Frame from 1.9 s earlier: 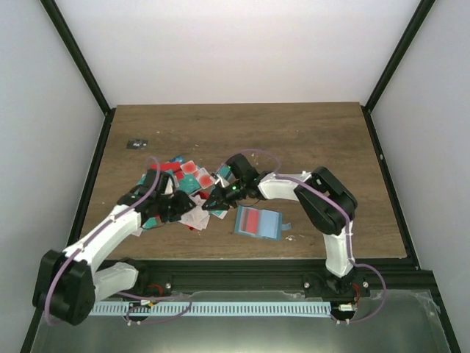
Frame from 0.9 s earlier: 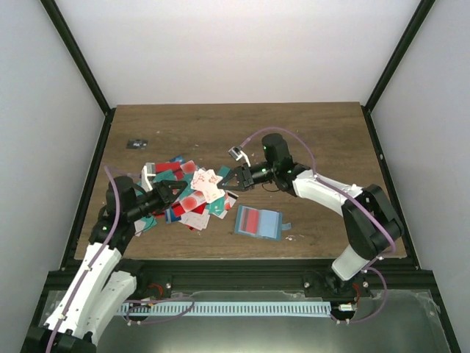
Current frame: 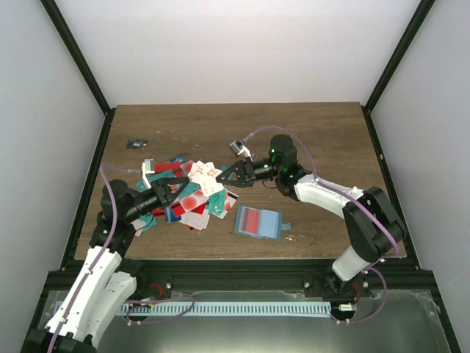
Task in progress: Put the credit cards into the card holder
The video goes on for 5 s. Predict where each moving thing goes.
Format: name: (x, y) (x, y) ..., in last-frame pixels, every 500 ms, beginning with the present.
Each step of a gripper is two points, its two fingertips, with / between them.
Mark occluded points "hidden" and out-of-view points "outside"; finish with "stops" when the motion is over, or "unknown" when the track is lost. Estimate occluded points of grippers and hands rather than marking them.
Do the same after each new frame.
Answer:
white floral card 1: (201, 175) (201, 175) (201, 173) (201, 171) (194, 169) (193, 172) (196, 176) (200, 181) (198, 184) (198, 185) (219, 195)
white card with black stripe: (208, 180) (208, 180) (208, 178) (208, 176) (240, 227) (249, 244) (246, 247) stops
white floral card 2: (209, 184) (209, 184) (210, 182) (210, 180) (229, 246) (237, 275) (238, 283) (238, 283) (231, 285) (220, 287) (219, 288)
white floral card 3: (209, 176) (209, 175) (209, 173) (209, 172) hidden hidden (251, 205) stops
robot's left gripper: (188, 181)/(189, 179) (187, 180)/(188, 178) (189, 177)/(189, 176) (190, 174)/(190, 174) (182, 168)/(183, 168) (173, 171)/(173, 171) (184, 174)/(184, 173) (188, 178)/(188, 178) (186, 182)/(186, 182) (187, 183)/(187, 183) (205, 191)/(205, 191)
robot's right gripper: (217, 180)/(217, 180) (217, 179)/(217, 179) (217, 178)/(217, 178) (217, 177)/(217, 177) (210, 172)/(213, 178) (205, 176)/(214, 182) (234, 202)/(249, 203) (248, 268)/(261, 266) (231, 285)/(242, 282) (197, 232)/(205, 232) (235, 204)/(243, 203)

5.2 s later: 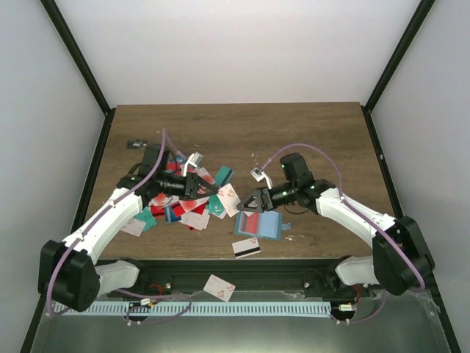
white floral card 1: (229, 199) (238, 195) (242, 183) (245, 175) (249, 183) (250, 202) (251, 211) (252, 218) (251, 221) (253, 220) (258, 219)
robot's left gripper: (217, 192)/(217, 192) (226, 186)/(227, 186) (225, 180)/(228, 177) (242, 177)/(243, 177) (247, 182)/(247, 182) (249, 205)/(249, 205) (250, 214)/(250, 214) (251, 217)/(251, 217) (250, 220)/(250, 220) (253, 218)/(253, 218) (256, 219)/(256, 219)
robot's right gripper: (238, 207)/(244, 206) (241, 205)/(241, 205) (244, 189)/(244, 189) (244, 185)/(244, 185) (253, 183)/(258, 185) (274, 195)/(282, 200) (274, 211)/(280, 215) (275, 222)/(280, 225) stops

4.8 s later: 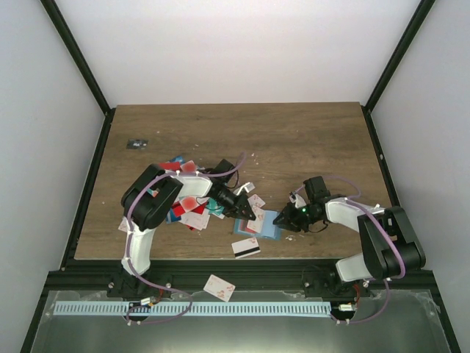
white floral card 1: (256, 219) (261, 219) stops
robot's left gripper: (254, 219)/(255, 218) (260, 219)/(261, 219) (262, 221)/(262, 221) (264, 222)/(266, 221) (261, 221)/(268, 219) (254, 218)/(265, 217) (253, 214)/(258, 214) (257, 216)/(258, 216) stops
robot's right gripper: (274, 222)/(277, 225) (273, 223)/(277, 225) (273, 223)/(276, 225) (273, 223)/(276, 225) (273, 222)/(277, 225) (274, 220)/(279, 223) (273, 212)/(279, 215) (271, 214)/(277, 218) (270, 215)/(276, 219) (268, 214)/(274, 219) (262, 214)/(268, 219)

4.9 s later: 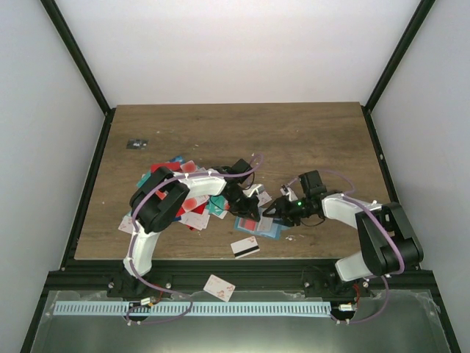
white floral card 1: (265, 221) (253, 220) (248, 219) (251, 218) stops
white card with black stripe: (245, 247) (245, 247) (245, 247) (245, 247) (246, 248) (247, 253) (248, 255) (246, 257) (241, 256) (234, 242) (238, 214)
robot's left gripper: (258, 220)/(258, 220) (240, 203)/(241, 203) (226, 225)/(230, 225) (237, 232)/(241, 233) (243, 240)/(246, 241) (244, 246)/(247, 247) (244, 247)/(247, 247) (240, 252)/(243, 252) (235, 253)/(238, 254) (228, 235)/(232, 235) (218, 202)/(227, 204)
robot's right gripper: (263, 215)/(269, 219) (252, 210)/(259, 215) (242, 209)/(250, 214) (258, 233)/(267, 239) (262, 251)/(271, 258) (257, 259)/(266, 267) (247, 258)/(255, 266) (245, 256)/(248, 260) (241, 256)/(241, 256) (233, 245)/(233, 245) (242, 210)/(242, 210)

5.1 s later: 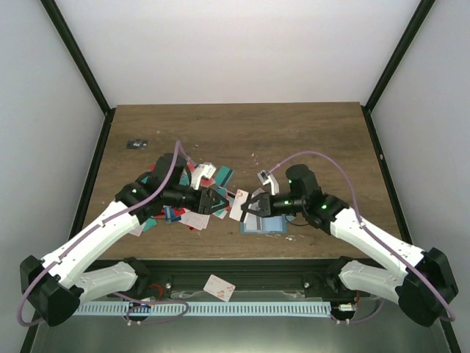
white card with black stripe: (240, 206) (242, 209) (242, 210) (243, 204) (249, 210) (253, 215) (255, 218) (258, 219) (261, 217) stops
robot's left gripper: (220, 201)/(228, 204) (227, 202)/(232, 206) (233, 205)/(235, 207) (240, 203)/(241, 203) (246, 209)/(246, 209) (250, 217)/(250, 217) (254, 216)/(254, 216) (256, 213)/(257, 213) stops
robot's right gripper: (242, 207)/(242, 207) (245, 210)/(245, 210) (244, 211)/(244, 211) (247, 200)/(249, 199) (272, 195)/(278, 198) (276, 207)/(282, 210) (278, 217)/(283, 220) (276, 217)/(281, 219) stops

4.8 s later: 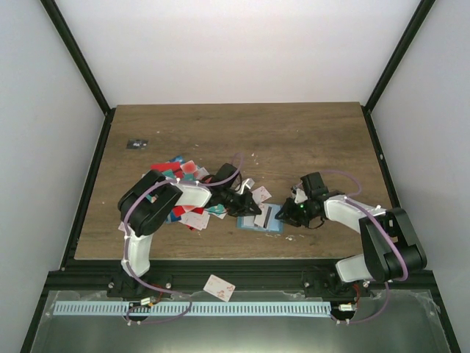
blue card holder: (261, 217) (258, 215) (255, 215) (254, 215) (256, 215) (257, 214) (256, 215) (253, 216) stops
white floral card 1: (250, 215) (248, 213) (245, 211) (244, 211) (246, 210) (248, 208) (248, 209) (243, 214) stops
robot's left gripper: (260, 212)/(260, 212) (258, 210)/(258, 210) (255, 209)/(255, 209) (253, 208)/(253, 208) (256, 209)/(256, 209) (258, 211)/(258, 210) (260, 212)/(262, 211) (260, 214)/(267, 213) (239, 211)/(258, 211) (218, 210)/(237, 209) (229, 207)/(244, 205)
robot's right gripper: (275, 217)/(280, 220) (275, 219)/(277, 220) (273, 220)/(273, 220) (272, 220)/(272, 220) (270, 223)/(270, 223) (270, 223)/(270, 223) (270, 223)/(270, 223) (270, 220)/(271, 220) (272, 215)/(274, 216) (274, 210)/(285, 214) (278, 211)/(293, 218)

